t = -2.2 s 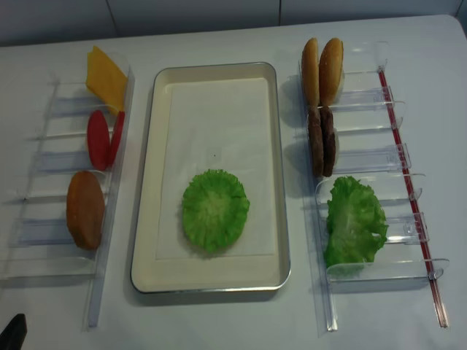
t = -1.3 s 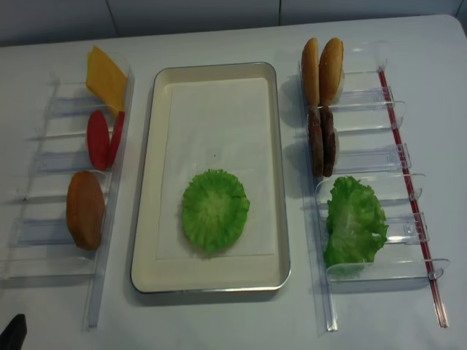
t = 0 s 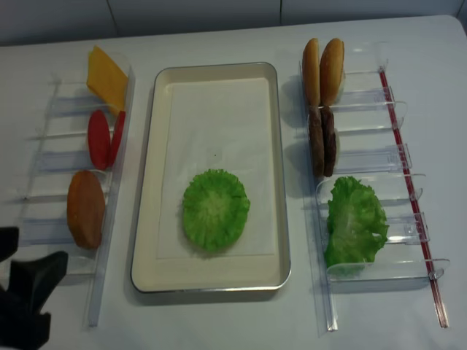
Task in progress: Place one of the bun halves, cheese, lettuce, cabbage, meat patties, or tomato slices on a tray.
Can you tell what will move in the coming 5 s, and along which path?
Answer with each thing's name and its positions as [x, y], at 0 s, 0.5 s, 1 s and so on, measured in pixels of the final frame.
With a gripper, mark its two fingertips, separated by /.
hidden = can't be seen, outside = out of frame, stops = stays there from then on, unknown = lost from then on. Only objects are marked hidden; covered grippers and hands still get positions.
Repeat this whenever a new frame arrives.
black robot gripper: [64, 254]/[16, 230] [88, 213]/[44, 195] [112, 173]/[72, 160] [131, 139]/[96, 132] [132, 136]/[99, 129] [133, 133]/[103, 126] [133, 130]/[107, 124] [132, 132]/[108, 128] [125, 133]/[112, 131] [120, 133]/[113, 131] [116, 130]/[110, 128]

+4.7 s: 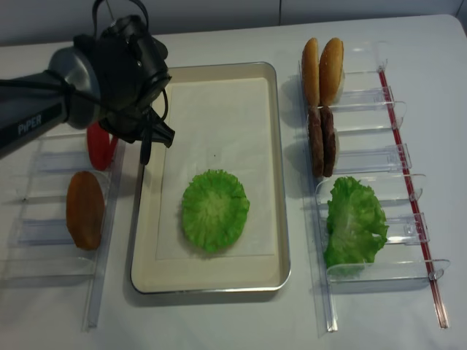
red tomato slice: [115, 139] [109, 134] [117, 131] [128, 144] [143, 161] [160, 191] [172, 180] [184, 172] [197, 180] [208, 194] [212, 192]
black robot gripper: [119, 133]/[113, 131] [114, 128]/[108, 126] [121, 123]/[115, 122] [132, 134]/[125, 132] [146, 149]/[139, 148] [161, 178]/[154, 178] [170, 169]/[164, 170] [179, 161]/[173, 164] [189, 168]/[184, 172] [198, 181]/[193, 187] [203, 180]/[198, 186]

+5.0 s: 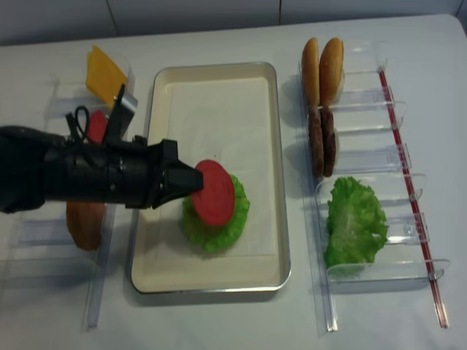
red tomato slice: [212, 192] [214, 199] [215, 201] [211, 205] stops
black robot gripper: [203, 180]/[198, 186] [204, 186]/[200, 192] [204, 188]/[200, 194] [215, 177]/[192, 202] [207, 180]/[181, 199] [171, 164]/[148, 179] [135, 147]/[115, 160] [98, 131]/[80, 142] [61, 162]/[42, 176] [33, 207]/[12, 218] [26, 291]/[2, 282]

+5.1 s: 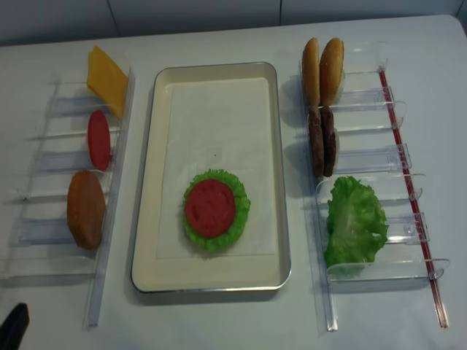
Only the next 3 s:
black robot gripper: [25, 305]/[0, 292] [43, 325]/[3, 340] [47, 327]/[4, 349] stops

